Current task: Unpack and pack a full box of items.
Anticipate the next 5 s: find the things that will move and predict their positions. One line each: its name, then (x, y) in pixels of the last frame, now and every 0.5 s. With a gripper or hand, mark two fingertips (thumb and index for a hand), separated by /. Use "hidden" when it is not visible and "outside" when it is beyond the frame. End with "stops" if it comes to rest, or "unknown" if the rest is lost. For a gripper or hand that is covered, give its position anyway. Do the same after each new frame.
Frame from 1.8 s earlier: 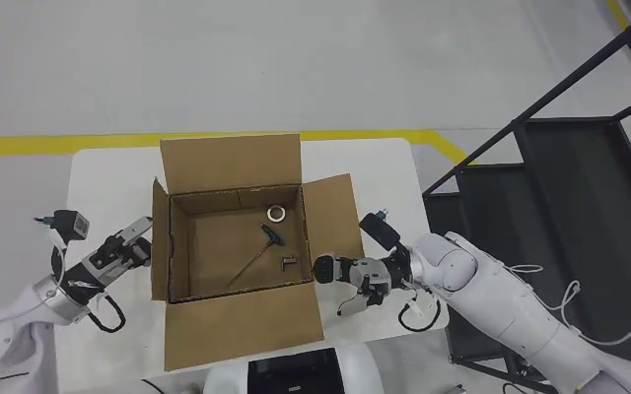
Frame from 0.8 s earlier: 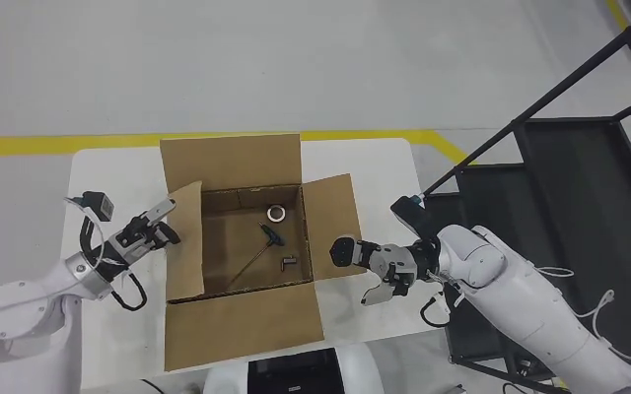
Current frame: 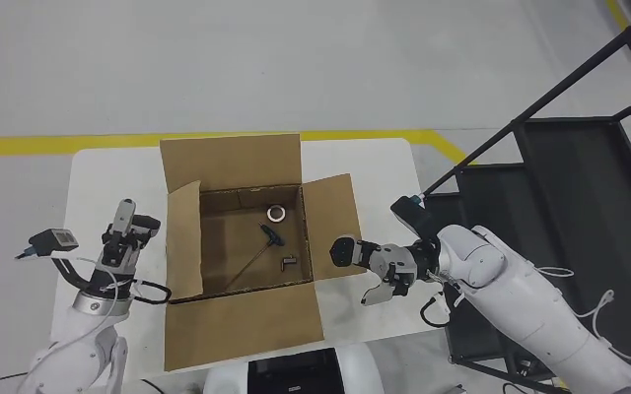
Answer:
cardboard box: (240, 245) (240, 245) (240, 245) (240, 245) (240, 245) (240, 245) (240, 245) (240, 245) (239, 243) (237, 238) (235, 233)
robot's left gripper: (148, 211)/(128, 203) (165, 216)/(151, 205) (190, 220)/(183, 207) (187, 222)/(178, 211) (188, 221)/(179, 210) (186, 223)/(177, 211) (154, 210)/(129, 198) (96, 194)/(55, 178) (96, 168)/(55, 154) (98, 174)/(60, 159) (141, 205)/(115, 189)
robot's right gripper: (368, 306)/(330, 250) (368, 306)/(330, 250) (378, 241)/(364, 213) (344, 249)/(334, 229) (295, 267)/(287, 238) (257, 275)/(270, 240) (312, 272)/(310, 235) (333, 322)/(338, 290) (311, 358)/(305, 321) (309, 355)/(281, 315) (288, 307)/(279, 271)

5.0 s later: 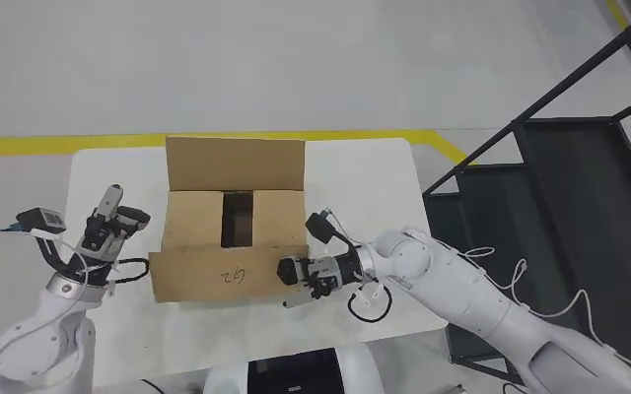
cardboard box: (235, 233) (235, 233) (235, 233) (235, 233) (235, 233) (235, 233) (235, 233) (235, 233) (235, 233) (234, 236) (230, 245)
robot's left gripper: (141, 205)/(115, 189) (153, 254)/(114, 230) (168, 279)/(161, 244) (197, 278)/(178, 248) (201, 273)/(175, 249) (209, 305)/(189, 266) (193, 287)/(168, 256) (193, 270)/(168, 256) (192, 264)/(171, 256) (191, 266)/(170, 258) (197, 264)/(178, 258)
robot's right gripper: (288, 307)/(279, 271) (273, 302)/(275, 266) (269, 300)/(273, 264) (267, 301)/(271, 263) (265, 302)/(268, 264) (266, 300)/(270, 262) (269, 286)/(275, 251) (291, 250)/(287, 215) (290, 171)/(309, 157) (276, 166)/(295, 154) (276, 209)/(281, 176)

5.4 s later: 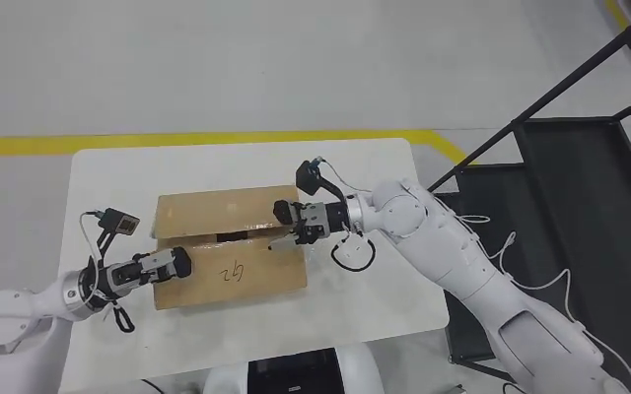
robot's left gripper: (195, 258)/(170, 255) (197, 246)/(174, 241) (178, 242)/(160, 228) (167, 242)/(153, 228) stops
robot's right gripper: (272, 251)/(276, 211) (268, 257)/(275, 228) (268, 254)/(275, 226) (278, 255)/(274, 222) (327, 277)/(330, 233) (331, 271)/(351, 226) (330, 260)/(350, 213) (328, 251)/(349, 205) (320, 233)/(336, 199) (320, 228)/(330, 205) (326, 210)/(326, 210)

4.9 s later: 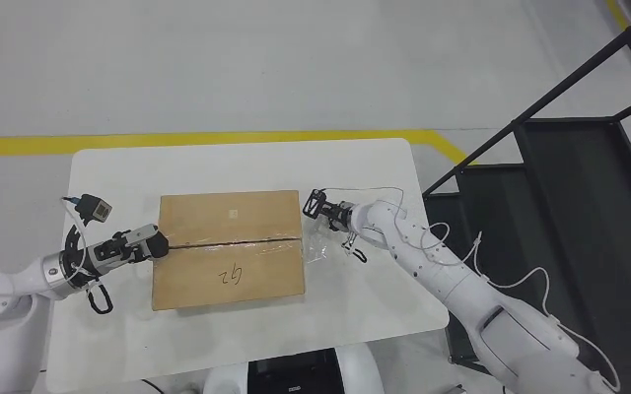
clear tape strip: (317, 239) (317, 240) (317, 240) (313, 237) (319, 230) (367, 213) (387, 214) (386, 231) (381, 246) (382, 252) (383, 257)
robot's right gripper: (326, 214)/(326, 214) (329, 223)/(334, 210) (315, 243)/(334, 199) (318, 231)/(326, 211) (331, 211)/(331, 210) (372, 198)/(373, 197) (398, 210)/(398, 209) (395, 227)/(410, 208) (399, 235)/(435, 203) (409, 235)/(450, 206) (395, 250)/(426, 213)

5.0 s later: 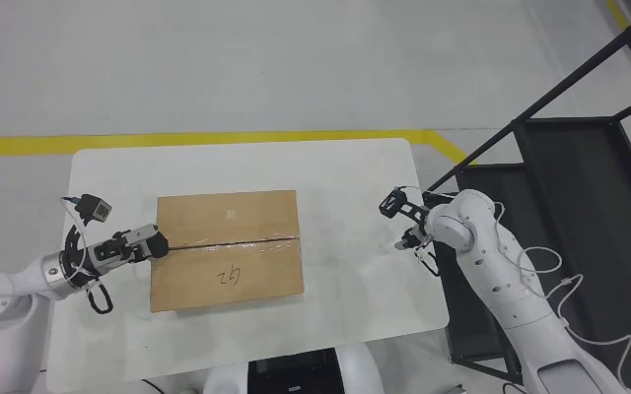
cardboard box: (227, 250) (227, 250) (227, 250) (227, 250) (227, 250) (227, 250) (229, 250) (234, 249) (241, 249) (247, 249) (247, 249)
clear tape strip: (383, 257) (378, 264) (378, 264) (372, 265) (353, 267) (335, 272) (311, 263) (281, 256) (258, 248) (246, 246) (238, 248)
robot's left gripper: (167, 242)/(153, 228) (167, 242)/(153, 228) (167, 242)/(153, 228) (167, 242)/(153, 228) (167, 242)/(153, 228) (167, 242)/(153, 228) (139, 238)/(115, 222) (165, 239)/(156, 220) (172, 240)/(165, 221) (179, 239)/(174, 222) (179, 241)/(173, 224)
robot's right gripper: (395, 250)/(426, 213) (385, 272)/(401, 229) (383, 257)/(385, 251) (374, 260)/(374, 260) (360, 268)/(359, 267) (338, 277)/(338, 277) (314, 266)/(314, 265) (284, 256)/(284, 255) (261, 252)/(261, 252) (253, 250)/(253, 250) (237, 253)/(237, 253)

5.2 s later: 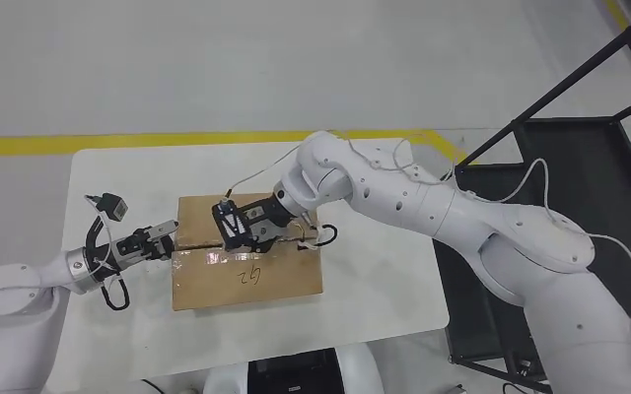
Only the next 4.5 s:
cardboard box: (247, 249) (247, 249) (247, 249) (247, 249) (247, 249) (247, 249) (247, 249) (247, 249) (254, 249) (267, 248)
clear tape strip: (235, 249) (242, 251) (237, 250) (236, 252) (235, 253) (235, 253) (235, 253) (235, 253) (242, 253) (255, 252)
robot's left gripper: (179, 242)/(175, 224) (179, 242)/(174, 224) (177, 242)/(171, 224) (174, 244)/(168, 226) (175, 245)/(168, 228) (171, 246)/(163, 229) (172, 251)/(164, 234) (175, 245)/(168, 229) (179, 242)/(173, 226) (215, 240)/(223, 224)
robot's right gripper: (232, 254)/(232, 254) (242, 252)/(242, 251) (241, 245)/(241, 244) (234, 248)/(234, 248) (230, 274)/(211, 231) (224, 281)/(194, 219) (200, 267)/(170, 199) (234, 274)/(208, 214) (265, 283)/(239, 222) (311, 280)/(291, 219)

